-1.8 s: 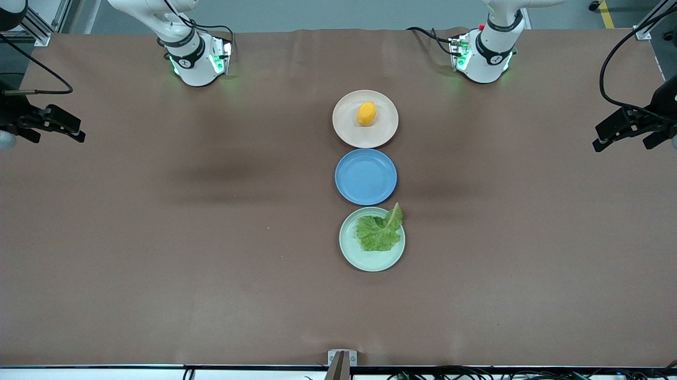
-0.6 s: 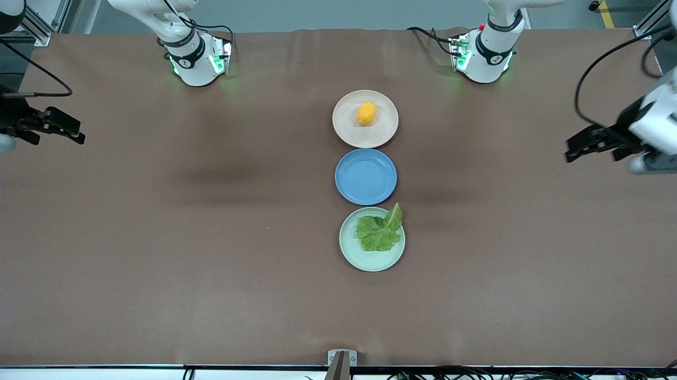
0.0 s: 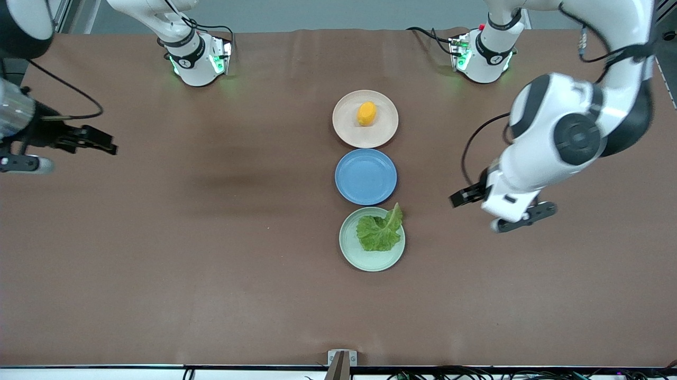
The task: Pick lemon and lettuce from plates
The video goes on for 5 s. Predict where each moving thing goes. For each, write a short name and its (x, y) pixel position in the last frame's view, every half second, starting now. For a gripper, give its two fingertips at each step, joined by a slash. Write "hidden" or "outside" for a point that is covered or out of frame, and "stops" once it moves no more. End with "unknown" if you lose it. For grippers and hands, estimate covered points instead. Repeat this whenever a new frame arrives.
yellow lemon: (366, 113) (366, 113) (366, 113) (366, 113) (366, 113) (366, 113) (366, 113) (352, 119) (298, 144) (244, 169) (210, 184)
green lettuce leaf: (380, 230) (380, 230) (380, 230) (380, 230) (380, 230) (380, 230) (379, 231) (379, 234) (382, 237) (386, 240) (420, 229)
robot's left gripper: (457, 203)/(490, 191) (404, 227)/(426, 205) (372, 232)/(388, 209) (370, 236)/(385, 213) (366, 240)/(381, 219) (367, 239)/(380, 220) (368, 237)/(379, 222) (368, 233)/(374, 224) (370, 230)/(372, 229) (371, 236)/(372, 234) (425, 227)/(426, 226)
robot's right gripper: (77, 150)/(114, 151) (202, 125)/(236, 133) (304, 105)/(333, 114) (340, 107)/(365, 117) (348, 107)/(371, 117) (355, 103)/(377, 113) (355, 110)/(376, 118) (359, 114)/(374, 120) (332, 131)/(349, 137) (245, 167)/(264, 170) (167, 192)/(187, 191)

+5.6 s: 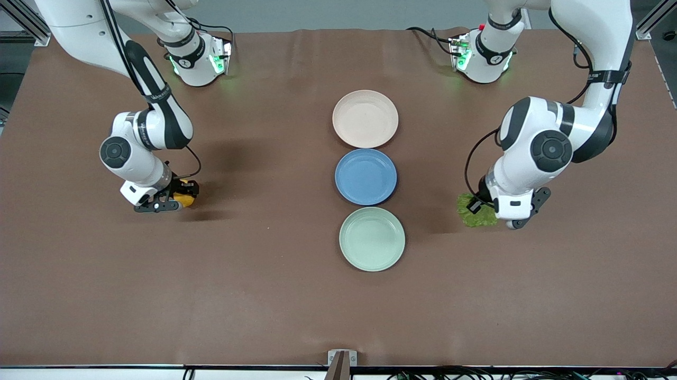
robot's left gripper: (473, 203)/(475, 201) (477, 201)/(478, 200) (476, 194)/(478, 192) (478, 194)/(480, 193) (474, 206)/(489, 195) (486, 201)/(514, 195) (536, 181)/(570, 181) (577, 143)/(620, 142) (593, 132)/(640, 131) (591, 133)/(638, 132) (590, 140)/(636, 140)
robot's right gripper: (176, 197)/(193, 195) (180, 195)/(198, 193) (187, 194)/(204, 192) (180, 193)/(206, 189) (150, 193)/(181, 190) (102, 189)/(138, 187) (62, 180)/(102, 179) (44, 171)/(85, 171) (49, 160)/(90, 159) (56, 146)/(97, 145) (52, 137)/(94, 136)

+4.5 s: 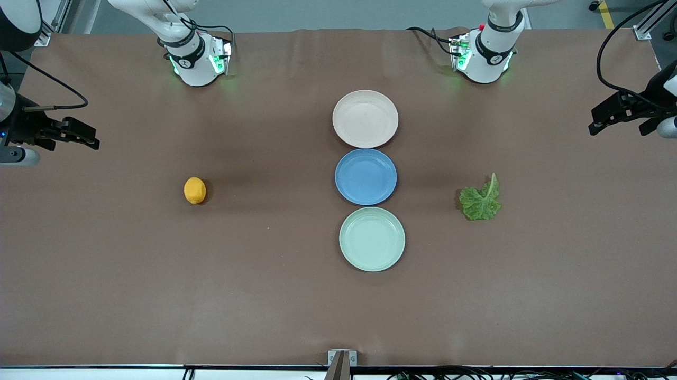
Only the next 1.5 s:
robot's right gripper: (56, 147)/(97, 146) (53, 138)/(95, 136) (47, 131)/(90, 129) (52, 132)/(94, 130)

